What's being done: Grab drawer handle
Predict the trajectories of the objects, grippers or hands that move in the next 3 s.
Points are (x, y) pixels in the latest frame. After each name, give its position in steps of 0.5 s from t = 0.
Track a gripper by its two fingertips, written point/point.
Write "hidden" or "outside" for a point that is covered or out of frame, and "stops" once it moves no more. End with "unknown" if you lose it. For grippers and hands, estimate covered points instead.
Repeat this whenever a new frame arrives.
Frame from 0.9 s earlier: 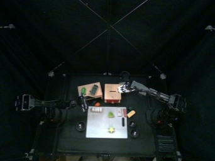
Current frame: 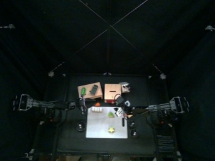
left gripper: (83, 114)/(86, 113) (95, 104)/(97, 102) (106, 94)/(109, 92) (111, 90)/(114, 88) stops
right gripper: (115, 113)/(114, 109) (114, 114)/(114, 108) (113, 116)/(114, 108) (112, 113)/(114, 105) (110, 109)/(114, 103) (109, 109)/(113, 102) (108, 109)/(112, 102)

